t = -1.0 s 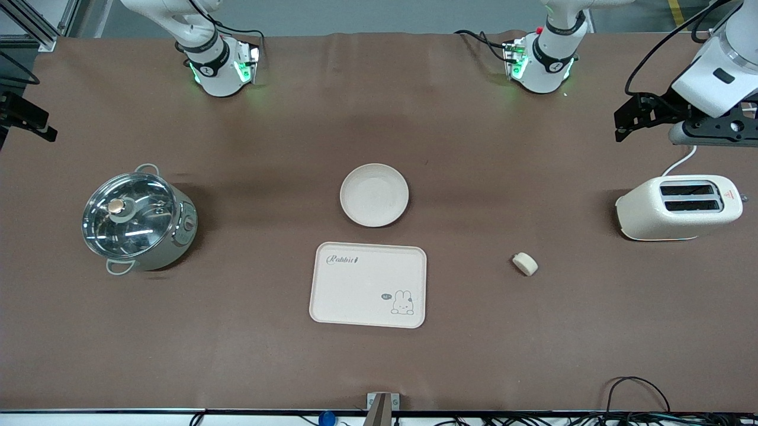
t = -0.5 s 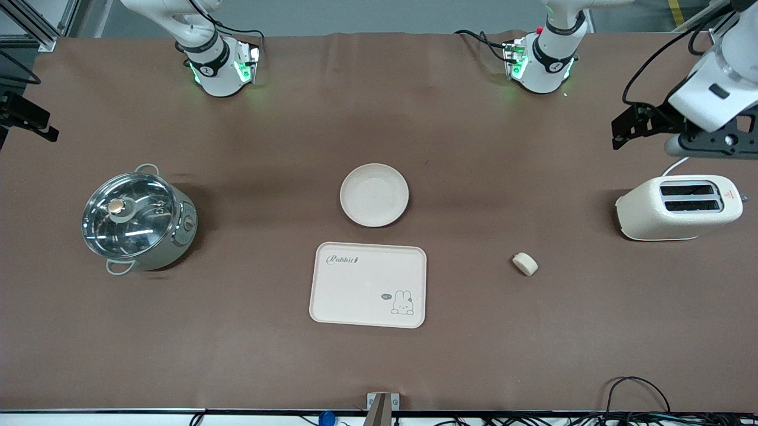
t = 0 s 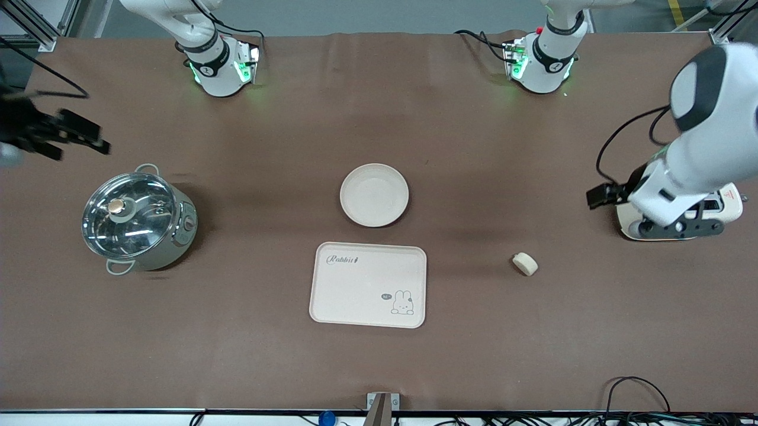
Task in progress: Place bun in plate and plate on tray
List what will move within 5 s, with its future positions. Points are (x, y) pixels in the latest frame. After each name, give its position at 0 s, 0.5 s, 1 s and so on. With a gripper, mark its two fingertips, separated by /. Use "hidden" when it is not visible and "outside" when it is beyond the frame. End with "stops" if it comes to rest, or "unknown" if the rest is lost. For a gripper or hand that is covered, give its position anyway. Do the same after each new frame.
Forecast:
small white bun: (525, 264) (525, 264) (525, 264) (525, 264) hidden hidden hidden hidden (391, 196) (392, 227) (394, 269)
round cream plate: (374, 195) (374, 195) (374, 195) (374, 195) (374, 195) (374, 195) (374, 195) (374, 195) (377, 194) (379, 223) (380, 265)
robot's left gripper: (592, 206)/(636, 204) (556, 258)/(588, 244) (516, 276)/(539, 256) (515, 267)/(529, 256) (472, 253)/(478, 247) (407, 219)/(412, 212) (381, 199)/(388, 190) (373, 210)/(388, 189) (428, 229)/(454, 202) (551, 226)/(591, 207) (651, 211)/(700, 202)
robot's right gripper: (65, 157)/(110, 151) (203, 211)/(237, 203) (265, 209)/(295, 201) (284, 198)/(313, 190) (313, 189)/(340, 182) (328, 183)/(355, 177) (327, 192)/(353, 188) (338, 196)/(351, 194) (345, 194)/(348, 193) (344, 215)/(346, 214) (348, 261)/(350, 261)

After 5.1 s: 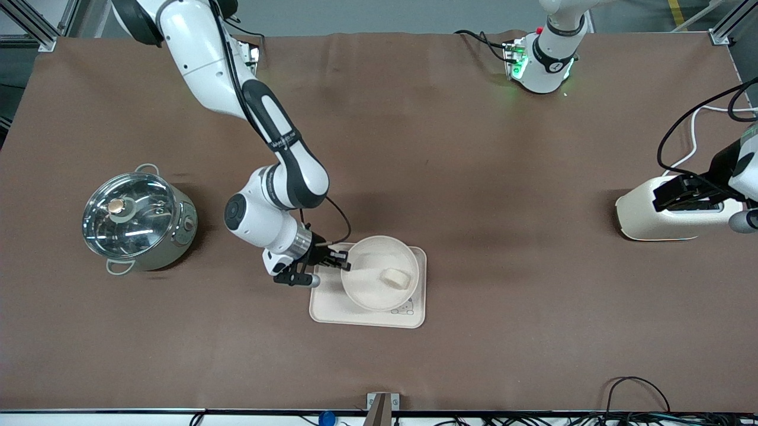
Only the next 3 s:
small white bun: (394, 278) (383, 283) (375, 286) stops
round cream plate: (380, 273) (368, 278) (360, 282) stops
robot's left gripper: (657, 207)/(708, 200) (634, 152)/(686, 152) (625, 126)/(677, 127) stops
robot's right gripper: (347, 268)/(348, 268) (332, 278)/(334, 278) (326, 278)/(329, 278) (310, 275)/(332, 275) (177, 258)/(211, 256) (34, 194)/(82, 190) outside/(26, 131)

